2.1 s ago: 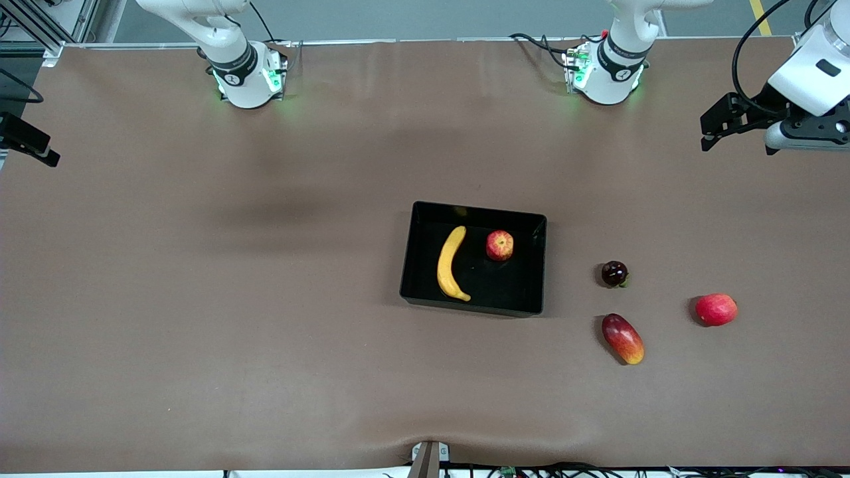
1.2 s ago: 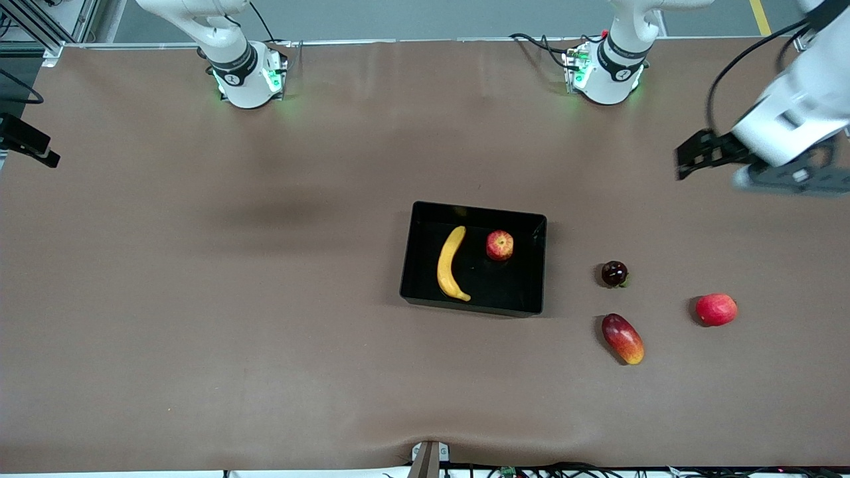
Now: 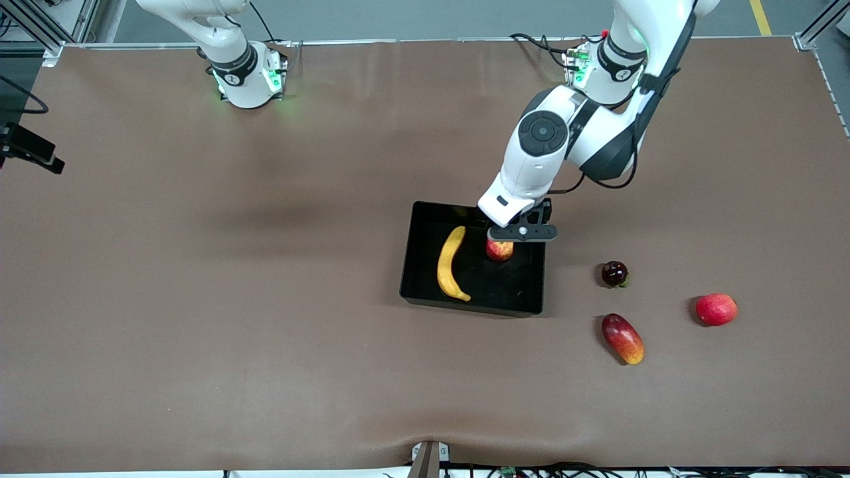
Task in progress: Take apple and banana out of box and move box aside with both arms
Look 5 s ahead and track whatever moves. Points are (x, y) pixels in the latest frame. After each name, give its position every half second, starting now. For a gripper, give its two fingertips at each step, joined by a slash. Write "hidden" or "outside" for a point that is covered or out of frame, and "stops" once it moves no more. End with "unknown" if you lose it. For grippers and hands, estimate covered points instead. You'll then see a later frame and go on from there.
red-yellow apple: (499, 246) hidden hidden hidden hidden (550, 262) (601, 273) (654, 278) (656, 282) stops
robot's left gripper: (488, 223)/(527, 223) (484, 238)/(520, 238) (483, 240)/(518, 240) (485, 243)/(510, 243) (486, 248)/(511, 248) (519, 252)/(549, 252) (602, 267)/(633, 270) (650, 271)/(681, 275) (647, 276)/(676, 279) stops
robot's right gripper: (4, 164)/(60, 169) (7, 168)/(63, 173) (7, 168)/(62, 173) (7, 168)/(62, 173) (8, 168)/(63, 173) (18, 175)/(72, 179) (35, 187)/(88, 190) (44, 193)/(95, 196) (60, 203)/(108, 206) (63, 205)/(112, 208) (73, 208)/(120, 211)

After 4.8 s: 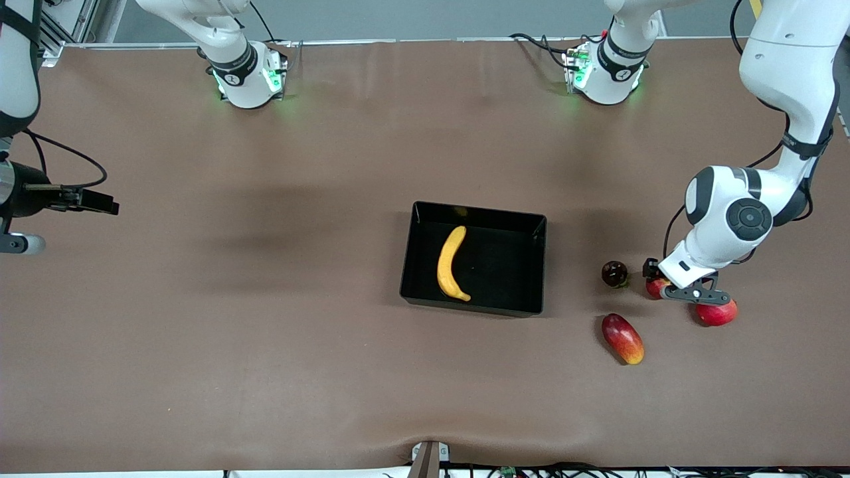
yellow banana: (450, 264) (450, 264) (450, 264) (450, 264) (450, 264) (450, 264) (450, 264) (451, 266) (463, 276) (513, 295) (564, 315)
robot's left gripper: (650, 280)/(677, 283) (649, 281)/(680, 284) (635, 279)/(675, 287) (552, 260)/(593, 271) (471, 249)/(510, 257) (435, 255)/(471, 259) (429, 260)/(463, 262) (433, 264)/(452, 265) (442, 279)/(456, 280) (468, 300)/(483, 301) (531, 309)/(548, 310)
robot's right gripper: (67, 206)/(115, 209) (79, 205)/(125, 208) (83, 204)/(128, 207) (108, 212)/(153, 212) (137, 220)/(178, 219) (161, 229)/(198, 227) (197, 235)/(235, 234) (256, 234)/(296, 233) (291, 242)/(330, 239) (320, 248)/(359, 246) (368, 253)/(404, 255)

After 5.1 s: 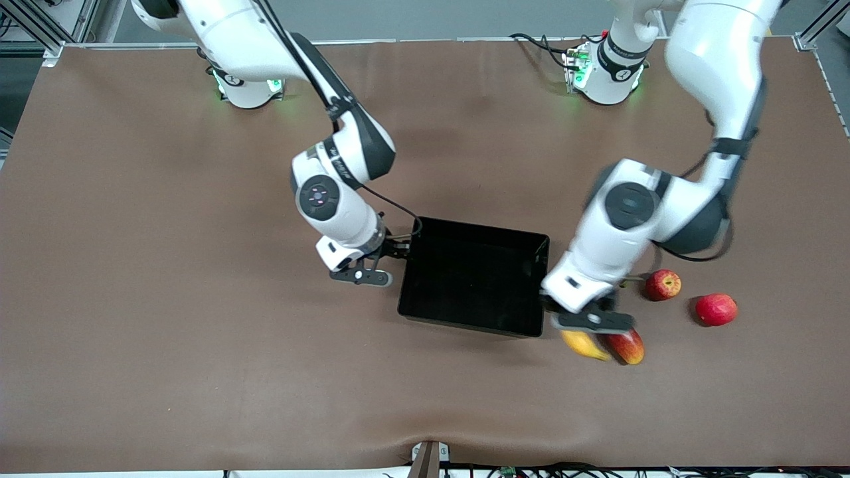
yellow banana: (576, 320) (661, 331) (681, 348) (676, 350) (670, 352) stops
black box: (474, 276) (474, 276) (470, 288) (444, 291) (418, 293) (319, 276) (241, 269) (199, 271) (185, 261) (182, 254) (183, 254)
robot's left gripper: (557, 317)/(574, 318) (639, 332)/(656, 333) (662, 351)/(677, 351) (657, 357)/(672, 357) (652, 357)/(668, 357) (657, 362)/(696, 361) (684, 352)/(728, 351) (704, 321)/(755, 320) (709, 259)/(764, 256) (709, 212)/(766, 209) (700, 190)/(758, 188)
robot's right gripper: (377, 255)/(412, 259) (392, 261)/(418, 267) (404, 267)/(405, 268) (392, 269)/(394, 269) (350, 274)/(352, 274) (242, 271)/(244, 271) (157, 269)/(159, 269) (126, 266)/(128, 266) (113, 259)/(114, 259) (113, 253)/(115, 253) (89, 256)/(109, 254)

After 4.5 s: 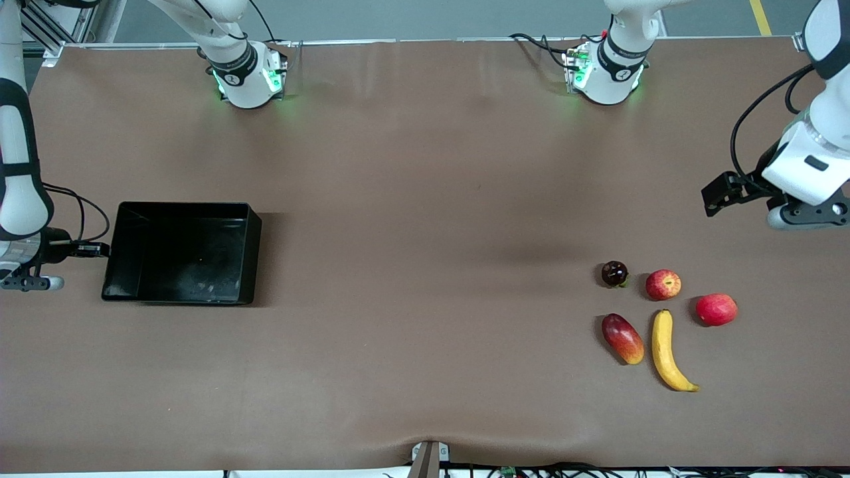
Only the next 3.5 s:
robot's left gripper: (709, 213)/(766, 209) (701, 191)/(759, 189) (699, 162)/(758, 162) (707, 148)/(768, 147) (696, 148)/(755, 148) (701, 148)/(760, 148) stops
robot's right gripper: (113, 253)/(115, 253) (91, 255)/(110, 254) (42, 278)/(81, 270) (22, 294)/(69, 282) (21, 262)/(70, 245) (26, 254)/(77, 240) (53, 191)/(103, 187) (46, 191)/(98, 178)

